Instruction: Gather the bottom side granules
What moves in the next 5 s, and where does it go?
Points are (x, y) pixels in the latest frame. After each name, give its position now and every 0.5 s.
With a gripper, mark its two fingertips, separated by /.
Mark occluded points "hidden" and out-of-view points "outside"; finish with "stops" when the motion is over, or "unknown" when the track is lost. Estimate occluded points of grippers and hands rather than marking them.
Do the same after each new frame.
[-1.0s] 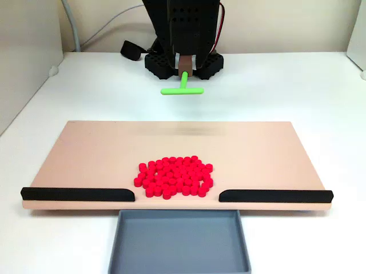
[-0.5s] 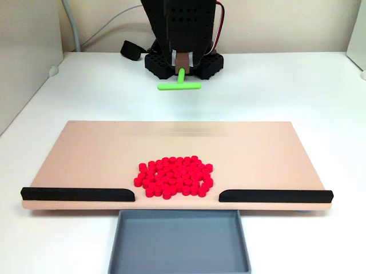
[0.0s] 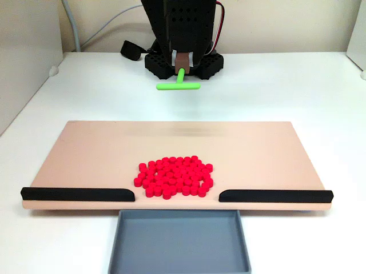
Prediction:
green T-shaped pusher with brown handle: (180, 73) (181, 73) (182, 76) (182, 92) (179, 114) (177, 128) (175, 136) (173, 141) (172, 146) (173, 139) (175, 128)
single red granule: (166, 195) (166, 195) (166, 195) (166, 195) (166, 195) (166, 195) (166, 195) (166, 195) (165, 197) (166, 220) (168, 248)
black robot gripper: (174, 64)/(191, 65) (174, 64)/(191, 65) (175, 68)/(192, 68) (174, 83)/(190, 83) (172, 103)/(188, 103) (169, 117)/(185, 117) (167, 125)/(183, 125) (166, 130)/(182, 131) (165, 135)/(181, 136) (166, 127)/(183, 128) (169, 117)/(186, 117)

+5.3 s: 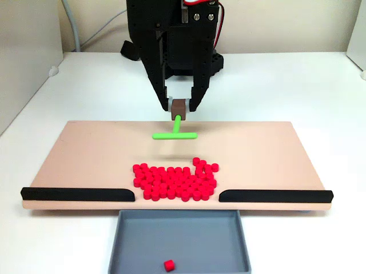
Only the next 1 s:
green T-shaped pusher with brown handle: (177, 121) (179, 92) (182, 82)
black robot gripper: (170, 110)/(188, 111) (172, 83)/(189, 84) (175, 74)/(192, 75)

